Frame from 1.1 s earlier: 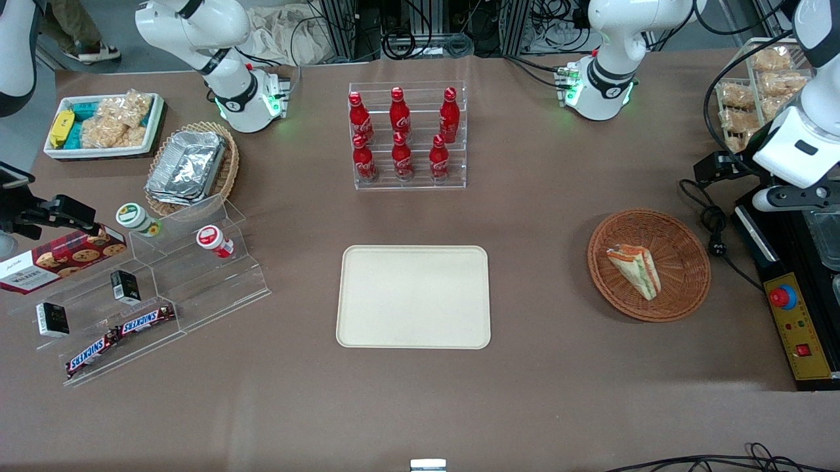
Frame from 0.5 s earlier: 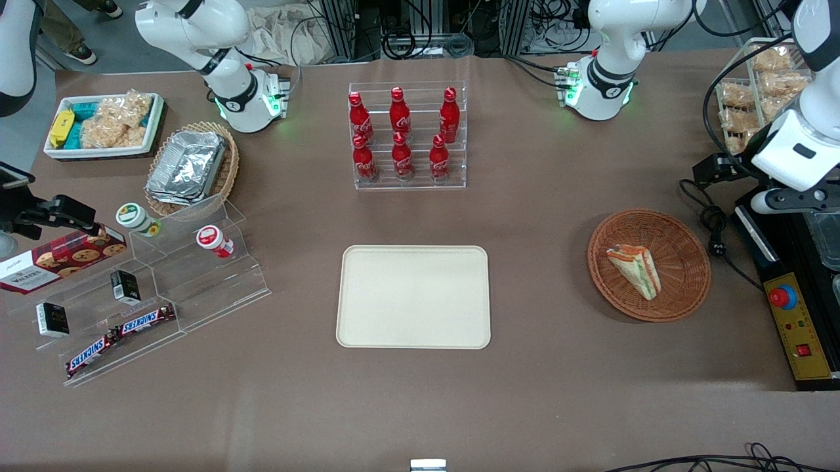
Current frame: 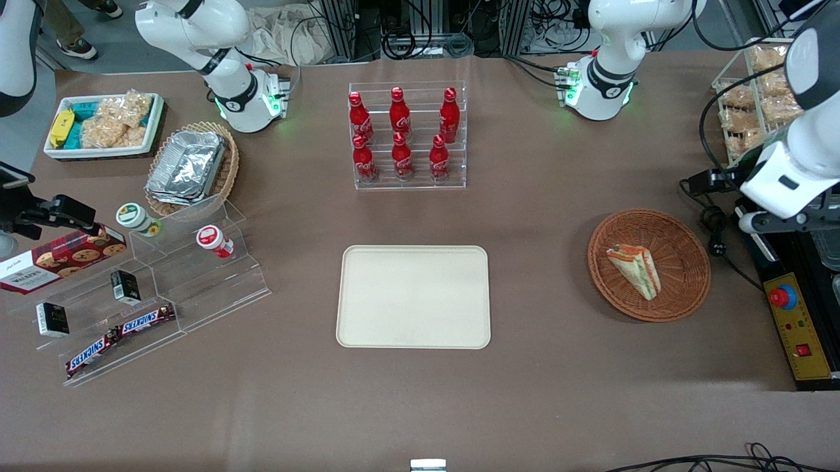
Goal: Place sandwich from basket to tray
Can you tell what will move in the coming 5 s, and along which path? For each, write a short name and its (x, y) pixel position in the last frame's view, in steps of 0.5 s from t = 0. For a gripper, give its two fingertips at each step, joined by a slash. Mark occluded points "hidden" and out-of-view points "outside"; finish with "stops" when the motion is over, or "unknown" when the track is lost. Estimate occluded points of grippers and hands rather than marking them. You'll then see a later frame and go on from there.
wrapped triangular sandwich: (635, 270) (635, 270) (635, 270) (635, 270) (635, 270) (643, 263) (641, 252) (576, 260) (493, 285) (473, 295) (471, 298)
gripper: (695, 198)/(747, 194) (682, 227)/(728, 221) (652, 266)/(687, 250) (640, 288)/(668, 266) (630, 281)/(656, 260) (639, 274)/(648, 267) (660, 248)/(668, 243) (564, 251)/(571, 250) (481, 275)/(487, 276) (467, 291)/(473, 292) (460, 299)/(481, 298)

